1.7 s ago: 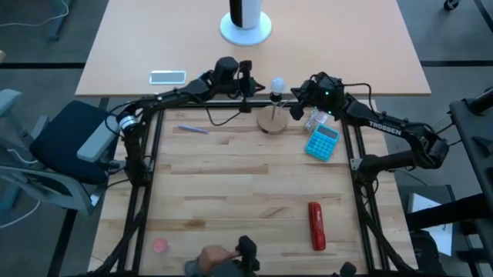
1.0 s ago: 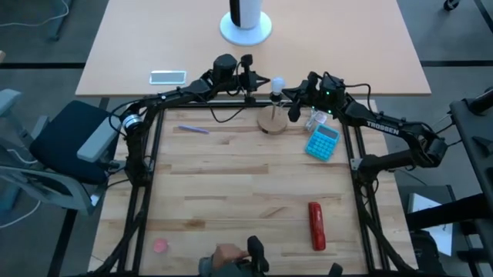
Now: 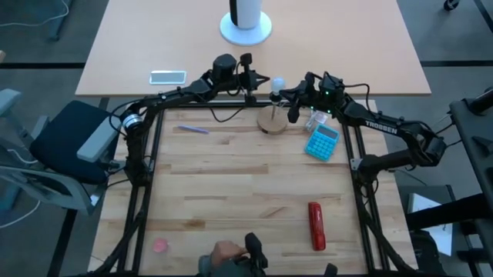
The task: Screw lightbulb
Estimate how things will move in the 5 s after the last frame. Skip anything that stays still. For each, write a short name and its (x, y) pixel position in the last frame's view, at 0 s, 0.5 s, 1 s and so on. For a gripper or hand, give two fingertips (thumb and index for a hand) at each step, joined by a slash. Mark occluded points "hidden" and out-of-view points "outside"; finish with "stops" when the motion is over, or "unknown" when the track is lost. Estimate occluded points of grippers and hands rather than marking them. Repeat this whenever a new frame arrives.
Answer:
robot's left gripper: (269, 78)/(269, 78) (272, 83)/(272, 83) (262, 78)/(262, 78) (270, 79)/(270, 79) (273, 97)/(273, 97) (271, 78)/(271, 78) (272, 79)/(272, 79) (272, 87)/(272, 87) (269, 75)/(269, 75) (272, 82)/(272, 82) (268, 78)/(268, 78)
robot's right gripper: (279, 92)/(279, 92) (280, 91)/(280, 91) (288, 90)/(288, 90) (282, 90)/(282, 90) (287, 85)/(287, 85) (282, 91)/(282, 91) (282, 89)/(282, 89) (292, 83)/(292, 83) (283, 91)/(283, 91) (283, 88)/(283, 88) (292, 85)/(292, 85)

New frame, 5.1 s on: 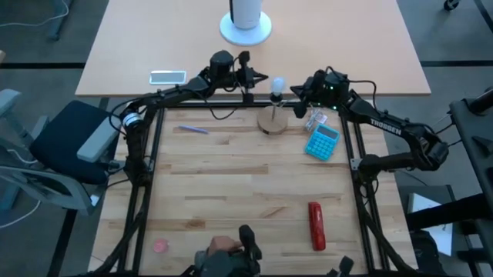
hand on the left: (234, 250)/(243, 245) (235, 254)/(244, 248) (237, 257)/(245, 252) (237, 256)/(246, 250) (242, 257)/(251, 252) (244, 261)/(253, 256) (241, 258)/(250, 253) (238, 255)/(247, 250) (238, 255)/(247, 249) (241, 258)/(250, 252) (244, 260)/(253, 255)
robot's left gripper: (267, 76)/(267, 76) (271, 78)/(271, 78) (272, 84)/(272, 84) (266, 82)/(266, 82) (271, 80)/(271, 80) (273, 89)/(273, 89) (263, 76)/(263, 76) (265, 82)/(265, 82) (267, 84)/(267, 84) (269, 86)/(269, 86) (272, 88)/(272, 88)
robot's right gripper: (290, 87)/(290, 87) (283, 90)/(283, 90) (285, 85)/(285, 85) (288, 89)/(288, 89) (282, 91)/(282, 91) (285, 88)/(285, 88) (291, 87)/(291, 87) (289, 91)/(293, 86) (280, 93)/(286, 83) (277, 91)/(283, 81) (274, 90)/(279, 81)

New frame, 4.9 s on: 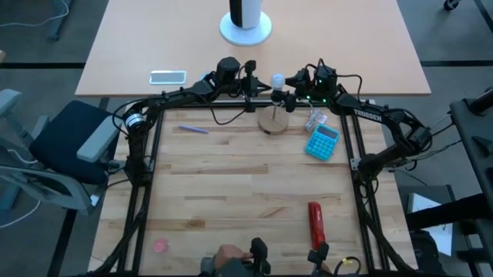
white lightbulb: (277, 83) (277, 82) (276, 82) (277, 80) (277, 81) (279, 113) (287, 141) (288, 150) stops
hand on the left: (244, 260)/(253, 255) (244, 260)/(253, 255) (244, 260)/(253, 255) (240, 258)/(249, 253) (232, 254)/(241, 246) (225, 248)/(232, 238) stops
robot's left gripper: (271, 88)/(271, 88) (272, 89)/(272, 89) (272, 89)/(272, 89) (270, 86)/(270, 86) (265, 82)/(265, 82) (256, 63)/(256, 63) (257, 64)/(257, 64) (256, 58)/(256, 58) stops
robot's right gripper: (274, 91)/(279, 80) (274, 89)/(279, 82) (275, 88)/(278, 83) (275, 87)/(278, 82) (275, 89)/(278, 83) (282, 122)/(282, 116) (290, 148)/(290, 143) (292, 154)/(291, 148) stops

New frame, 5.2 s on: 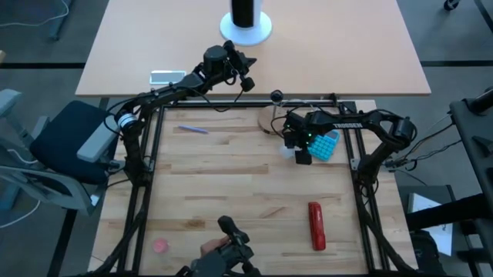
white lightbulb: (289, 152) (291, 157) (301, 167) (310, 172) (311, 172) (299, 167) (294, 164) (293, 161) (304, 171) (308, 171) (300, 167)
hand on the left: (223, 246)/(230, 237) (220, 264)/(228, 257) outside outside outside outside outside outside outside outside outside
robot's left gripper: (255, 59)/(255, 59) (255, 59)/(255, 59) (252, 103)/(252, 103) (205, 124)/(205, 124) (198, 142)/(198, 142) (158, 111)/(158, 111) (143, 105)/(143, 105) (177, 105)/(177, 105) (159, 96)/(159, 96) (152, 97)/(152, 97) (204, 115)/(204, 115)
robot's right gripper: (295, 156)/(295, 146) (307, 154)/(307, 144) (270, 126)/(270, 116) (277, 163)/(275, 153) (310, 163)/(308, 152) (329, 161)/(328, 153) (324, 163)/(323, 156) stops

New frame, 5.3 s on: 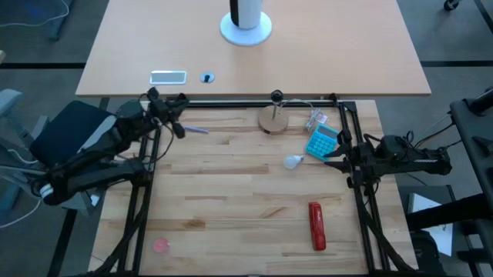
white lightbulb: (293, 162) (293, 162) (305, 172) (307, 172) (294, 165) (294, 164) (298, 168) (299, 169) (296, 166) (296, 165) (302, 170)
robot's left gripper: (191, 101)/(191, 101) (147, 99)/(147, 99) (146, 102)/(146, 102) (156, 105)/(156, 105) (161, 107)/(161, 107) (166, 110)/(166, 110) (169, 113)/(169, 113) (171, 117)/(171, 117) stops
robot's right gripper: (324, 162)/(323, 157) (324, 162)/(323, 157) (324, 161)/(323, 157) (317, 163)/(317, 161) (316, 167)/(316, 166) stops

